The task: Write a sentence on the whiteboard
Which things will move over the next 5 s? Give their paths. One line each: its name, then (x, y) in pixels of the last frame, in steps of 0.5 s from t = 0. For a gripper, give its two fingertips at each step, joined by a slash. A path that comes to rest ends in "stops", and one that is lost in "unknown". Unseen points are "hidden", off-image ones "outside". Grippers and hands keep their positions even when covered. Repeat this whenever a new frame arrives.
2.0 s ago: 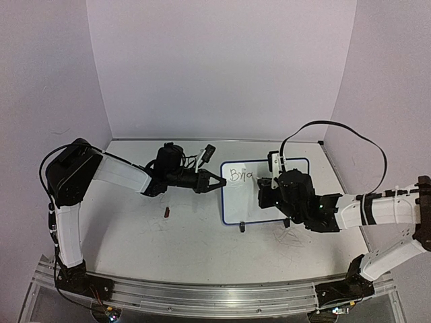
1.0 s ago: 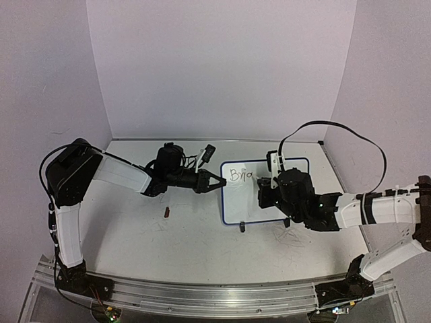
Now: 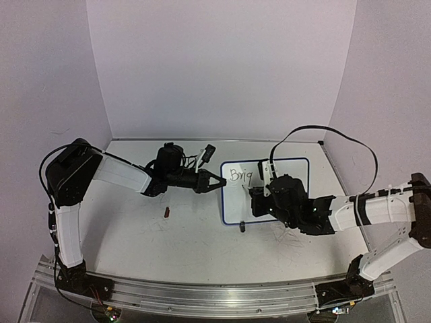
white marker pen: (251, 190) (266, 175) (263, 172) (262, 172) (262, 177) (261, 185) (262, 185) (263, 183) (265, 182) (270, 179) (276, 175)
right gripper: (249, 191)/(252, 188) (264, 175)/(267, 173) (261, 173)/(265, 170) (260, 173)/(263, 170) (260, 177)/(264, 175) (260, 186)/(263, 183) (260, 185)/(264, 183) (262, 184)/(265, 181) (263, 183)/(266, 180) (268, 179)/(271, 176) (274, 176)/(277, 172)

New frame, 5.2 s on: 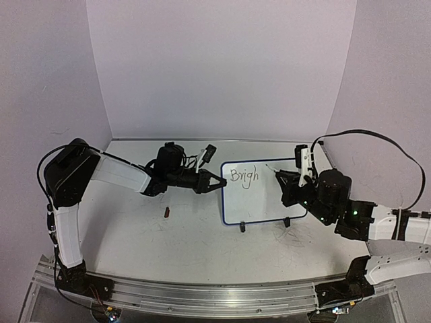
white marker pen: (277, 174) (277, 176) (279, 177) (276, 179) (272, 178) (271, 176) (270, 173) (270, 175) (271, 180) stops
right gripper: (275, 174)/(279, 171) (274, 177)/(278, 174) (277, 178)/(280, 174) (274, 180)/(277, 177) (270, 179)/(273, 176) (269, 176)/(272, 174) (268, 174)/(271, 171) (268, 175)/(272, 173) (269, 181)/(273, 178) stops

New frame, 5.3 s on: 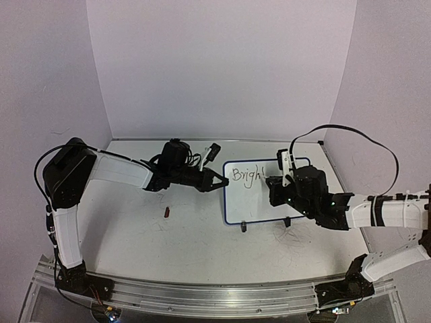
white marker pen: (267, 180) (272, 177) (274, 178) (277, 177) (277, 178) (276, 178) (276, 182) (276, 182) (278, 177) (280, 178) (282, 182)
right gripper: (265, 180)/(269, 178) (270, 178)/(273, 175) (272, 178)/(276, 176) (275, 178)/(279, 175) (275, 178)/(278, 176) (275, 179)/(278, 176) (274, 183)/(278, 180) (275, 182)/(278, 180) (276, 178)/(279, 175) (278, 179)/(281, 176) (280, 182)/(283, 180)

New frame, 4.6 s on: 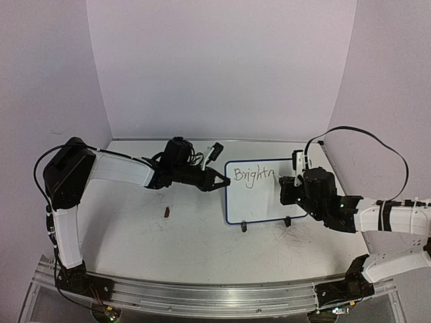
white marker pen: (280, 179) (282, 182) (283, 181) (283, 180) (284, 177) (285, 175) (283, 180) (286, 181) (290, 177) stops
right gripper: (278, 180)/(281, 177) (280, 183)/(284, 180) (281, 182)/(284, 179) (282, 180)/(285, 177) (283, 178)/(286, 175) (283, 176)/(286, 173) (282, 180)/(285, 178) (284, 182)/(288, 179) (288, 178)/(292, 175) stops

